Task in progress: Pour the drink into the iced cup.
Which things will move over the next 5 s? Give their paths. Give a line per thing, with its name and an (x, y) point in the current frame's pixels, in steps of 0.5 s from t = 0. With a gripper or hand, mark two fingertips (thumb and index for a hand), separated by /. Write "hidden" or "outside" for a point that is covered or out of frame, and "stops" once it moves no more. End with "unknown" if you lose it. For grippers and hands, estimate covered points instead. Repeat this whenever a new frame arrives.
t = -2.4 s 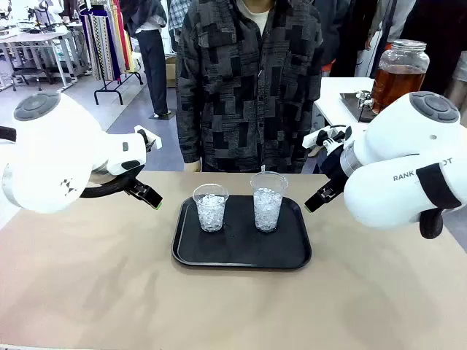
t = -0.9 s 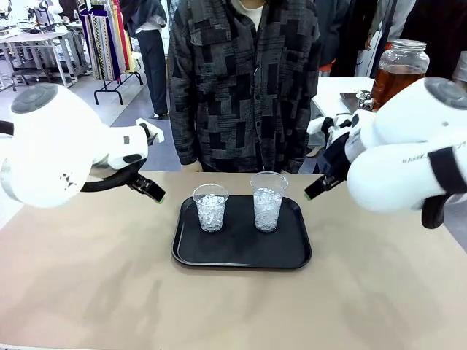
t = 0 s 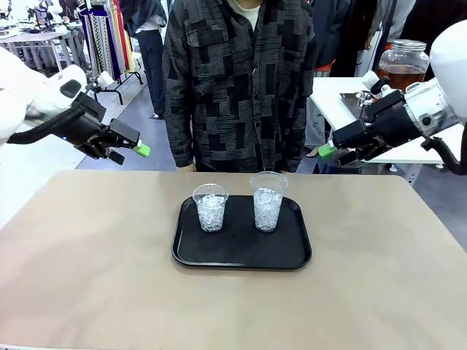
hand on the left: (194, 177)/(190, 184) (195, 176)/(191, 183) (197, 175)/(192, 181) (199, 173)/(194, 180) (201, 171)/(196, 178) (202, 171)/(197, 177) (203, 173)/(198, 178) (206, 172)/(202, 179) (208, 170)/(203, 175) (206, 166)/(202, 168) (206, 168)/(202, 170)
hand on the right: (281, 178)/(284, 185) (281, 177)/(284, 185) (282, 177)/(285, 184) (283, 176)/(287, 184) (285, 176)/(288, 183) (285, 176)/(288, 183) (295, 170)/(300, 175) (280, 126)/(281, 129) (241, 151)/(230, 165) (228, 168)/(215, 184) (229, 169)/(217, 185)
robot's left gripper: (147, 153)/(125, 160) (147, 155)/(128, 167) (145, 154)/(126, 167) (131, 136)/(119, 159) (129, 134)/(127, 162) (132, 126)/(134, 158) stops
robot's right gripper: (339, 163)/(320, 152) (336, 168)/(319, 152) (339, 169)/(321, 153) (343, 170)/(332, 143) (342, 166)/(343, 130) stops

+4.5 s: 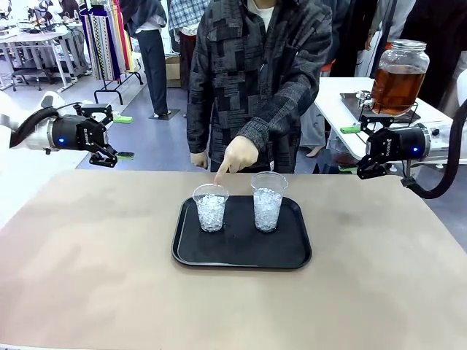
hand on the left: (206, 166)/(202, 168) (206, 168)/(202, 170) (201, 168)/(196, 171) (192, 171)/(188, 176) (185, 173)/(180, 179) stops
hand on the right: (228, 168)/(215, 184) (229, 169)/(217, 185) (229, 168)/(217, 184) (228, 169)/(216, 185) (231, 171)/(221, 187) (229, 169)/(218, 185) (229, 167)/(218, 183) (228, 167)/(216, 184) (228, 168)/(216, 184) (229, 167)/(217, 184) (237, 158)/(226, 173)
robot's left gripper: (132, 123)/(135, 155) (132, 123)/(135, 155) (132, 131)/(138, 152) (132, 139)/(138, 153) (132, 143)/(140, 150) (140, 172)/(147, 158) (143, 176)/(149, 161) (146, 179)/(152, 163) (163, 200)/(168, 181) (174, 208)/(178, 190) (184, 212)/(189, 193)

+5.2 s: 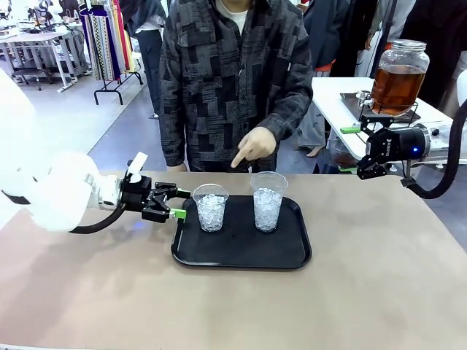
short clear plastic cup with ice: (211, 208) (211, 208) (211, 208) (211, 208) (211, 208) (211, 208) (211, 208) (212, 207) (214, 195) (216, 165) (219, 136)
hand on the left: (186, 174)/(182, 180) (191, 174)/(187, 181) (201, 175)/(197, 181) (208, 175)/(203, 181) (209, 175)/(205, 181) stops
hand on the right: (242, 152)/(232, 166) (274, 157)/(271, 163) (291, 169)/(292, 175) (302, 176)/(305, 182) outside outside outside outside outside outside (306, 174)/(310, 180)
robot's left gripper: (186, 215)/(191, 196) (191, 219)/(196, 200) (197, 217)/(201, 198) (200, 217)/(203, 197) (205, 219)/(209, 199) (211, 219)/(215, 199) (215, 218)/(217, 198) (218, 216)/(220, 200) (219, 210)/(221, 194) (225, 158)/(226, 144) (226, 140)/(227, 129)

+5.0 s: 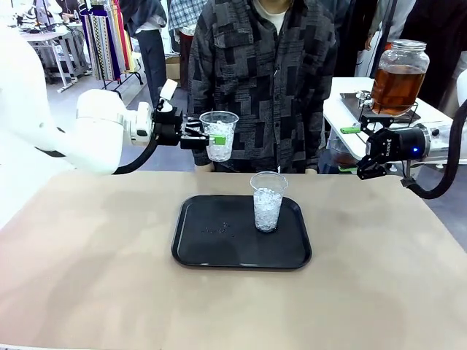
short clear plastic cup with ice: (219, 136) (219, 137) (219, 137) (219, 137) (219, 137) (219, 137) (219, 136) (220, 134) (222, 133) (219, 133) (234, 127)
hand on the left: (212, 174)/(207, 180) (212, 174)/(207, 180) (211, 172)/(206, 177) (210, 169)/(206, 174) (210, 169)/(205, 173) (209, 169)/(204, 173) (207, 169)/(203, 172) (207, 168)/(202, 172) (205, 168)/(201, 172) (203, 169)/(198, 173) (200, 172)/(195, 177)
hand on the right: (306, 174)/(310, 180) (306, 158)/(309, 163) (257, 113)/(268, 121) (220, 111)/(229, 124) (211, 119)/(217, 131) (210, 119)/(217, 129) (209, 118)/(216, 128) (211, 116)/(218, 124) (212, 115)/(220, 123) (210, 115)/(217, 123) (225, 110)/(235, 118)
robot's left gripper: (226, 140)/(227, 129) (226, 143)/(226, 132) (226, 143)/(226, 132) (226, 143)/(226, 132) (226, 143)/(226, 132) (226, 143)/(227, 131) (226, 143)/(227, 131) (215, 148)/(216, 134) (182, 171)/(184, 156) (154, 191)/(159, 173) (154, 191)/(159, 174)

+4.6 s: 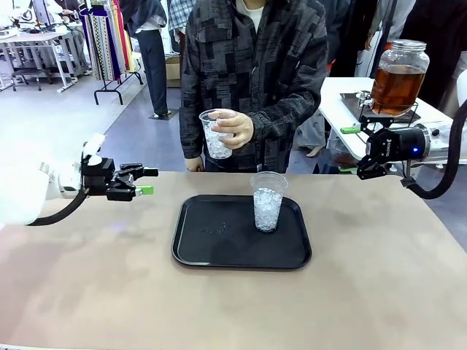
short clear plastic cup with ice: (218, 133) (238, 126) (258, 119) (320, 115) (344, 122) (353, 118) (353, 118) (352, 118) stops
hand on the left: (202, 169)/(198, 173) (199, 172)/(195, 178) (196, 176)/(192, 182) (247, 171)/(244, 179) (358, 85)/(363, 93) (369, 83)/(370, 89) (373, 79)/(375, 86) (375, 78)/(378, 85) (376, 80)/(379, 86) stops
hand on the right: (209, 114)/(217, 122) (229, 109)/(239, 117) (250, 103)/(261, 112) (308, 107)/(331, 112) (333, 115)/(356, 112) (347, 112)/(363, 109) (347, 112)/(363, 109) (347, 112)/(363, 109) (347, 113)/(363, 110) (347, 113)/(363, 110) (343, 112)/(359, 109)

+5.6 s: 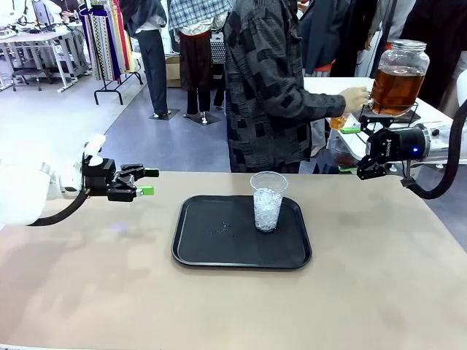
short clear plastic cup with ice: (339, 115) (350, 94) (362, 85) (368, 90) stops
hand on the left: (366, 90)/(369, 96) (327, 133)/(326, 138) (299, 164)/(295, 168) (291, 171)/(286, 175) (290, 171)/(285, 176) (275, 174)/(270, 180) (261, 175)/(255, 181) (248, 175)/(243, 182) (242, 163)/(242, 170) (239, 149)/(245, 154) (235, 134)/(247, 138)
hand on the right: (332, 110)/(348, 106) (348, 89)/(357, 85) (363, 80)/(368, 75) (369, 87)/(374, 81) (369, 85)/(363, 77) outside outside outside outside outside (304, 172)/(310, 176)

